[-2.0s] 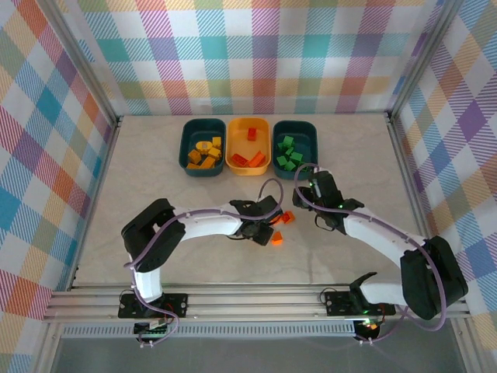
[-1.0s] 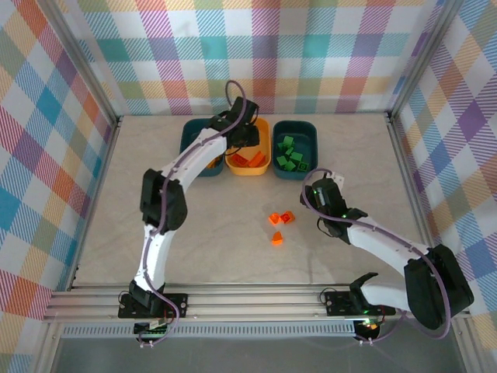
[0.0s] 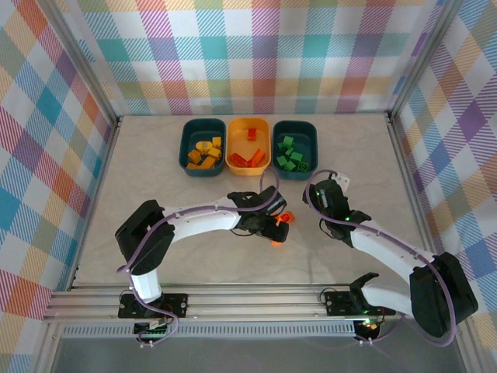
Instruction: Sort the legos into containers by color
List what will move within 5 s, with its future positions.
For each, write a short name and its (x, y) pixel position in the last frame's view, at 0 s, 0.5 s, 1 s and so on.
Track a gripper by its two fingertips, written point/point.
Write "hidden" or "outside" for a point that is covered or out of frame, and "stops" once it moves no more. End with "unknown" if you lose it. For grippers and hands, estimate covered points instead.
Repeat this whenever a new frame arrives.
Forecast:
orange lego brick: (276, 239) (271, 239) (273, 240) (259, 203) (244, 166) (238, 149) stops
robot's left gripper: (255, 225)/(280, 233) (265, 231)/(284, 235) (272, 234)/(279, 235) (264, 209)/(270, 210) (246, 141)/(255, 140) (244, 161)/(266, 161) (255, 216)/(275, 223) (264, 218)/(283, 214) (274, 219)/(288, 209) (270, 224)/(283, 214) (269, 223)/(284, 215)

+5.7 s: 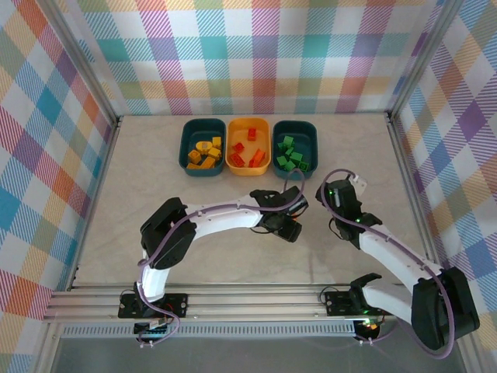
orange lego brick: (290, 216) hidden hidden (290, 216) (290, 216) (288, 217) (279, 213) (259, 181) (246, 162) stops
robot's left gripper: (276, 225)/(292, 233) (280, 227)/(290, 234) (283, 223)/(286, 225) (238, 143)/(243, 143) (228, 146)/(250, 144) (193, 219)/(216, 211) (184, 220)/(208, 211) (181, 227)/(205, 217) (162, 222)/(187, 208) (157, 204)/(186, 200) (159, 183)/(186, 182)
robot's right gripper: (326, 187)/(346, 199) (326, 190)/(345, 201) (325, 190)/(344, 202) (317, 196)/(335, 206) (295, 197)/(315, 203) (281, 216)/(296, 216) (279, 210)/(287, 209) (245, 154)/(258, 154) (245, 156)/(272, 149) (285, 179)/(312, 169) (319, 177)/(347, 174)

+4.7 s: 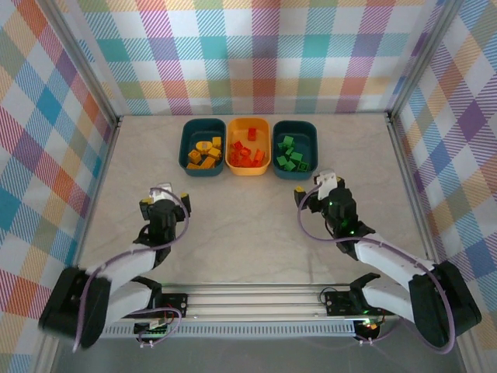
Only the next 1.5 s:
robot's left gripper: (152, 199)/(180, 195) (150, 186)/(176, 182) (153, 185)/(179, 182) (154, 185)/(180, 182)
robot's right gripper: (299, 186)/(326, 179) (323, 181)/(351, 178) (330, 178)/(355, 178) (328, 178)/(354, 178)

